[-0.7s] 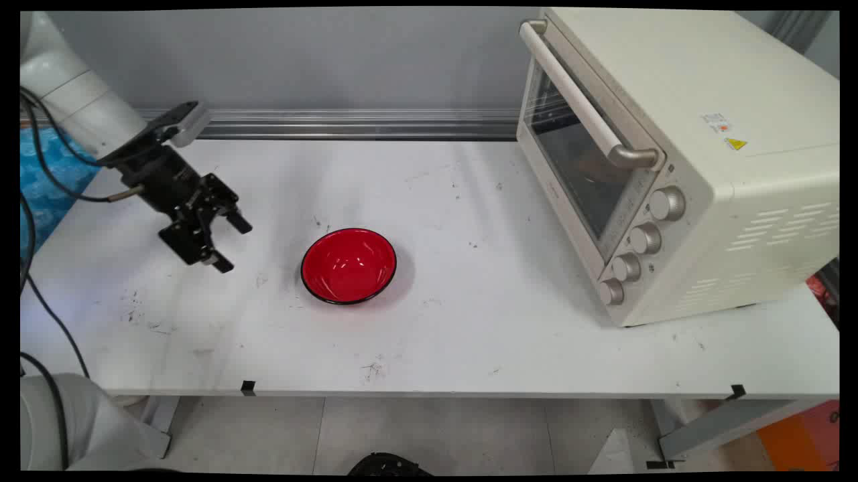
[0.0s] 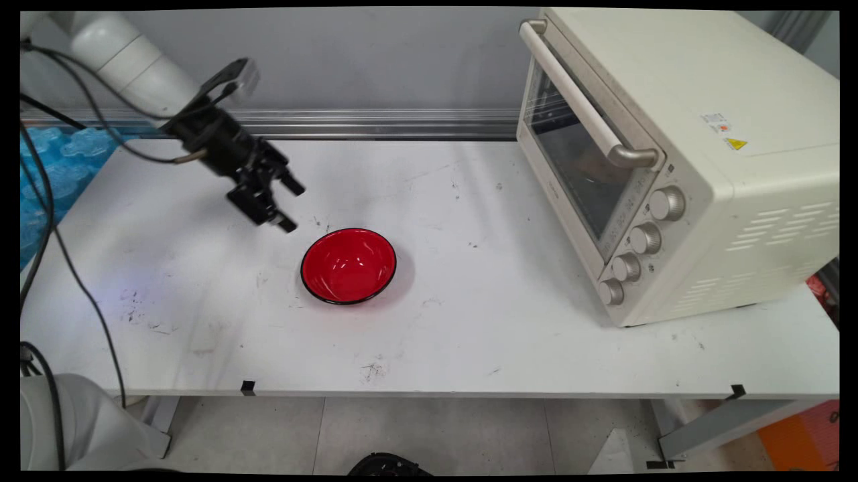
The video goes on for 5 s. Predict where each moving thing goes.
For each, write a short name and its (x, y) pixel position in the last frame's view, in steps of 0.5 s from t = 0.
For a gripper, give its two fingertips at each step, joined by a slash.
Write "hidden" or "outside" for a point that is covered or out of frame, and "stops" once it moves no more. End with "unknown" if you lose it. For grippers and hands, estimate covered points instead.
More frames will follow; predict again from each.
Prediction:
toaster oven door: (582, 138) (582, 138) (582, 138) (582, 138) (582, 138) (582, 138) (582, 138) (582, 138) (581, 138) (571, 140) (562, 141)
black robot gripper: (292, 228)/(300, 191) (351, 187)/(352, 153) (410, 147)/(405, 114) (459, 111)/(449, 78) (504, 74)/(484, 45) (540, 57)/(517, 32) (569, 50)/(547, 28) (582, 60)/(559, 38) (584, 71)/(564, 52) (569, 84)/(555, 69) (555, 97)/(545, 85)

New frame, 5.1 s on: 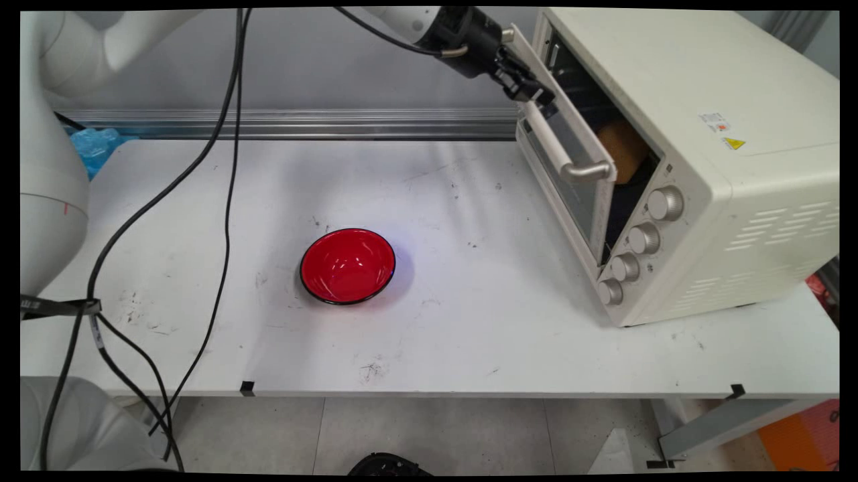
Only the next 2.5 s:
toaster oven door: (559, 142) (544, 150) (529, 158) (517, 166) (508, 175) (503, 181)
black robot gripper: (551, 100)/(543, 90) (522, 115)/(516, 104) (497, 130)/(491, 119) (479, 144)/(474, 135) (464, 160)/(460, 151) (453, 170)/(449, 161)

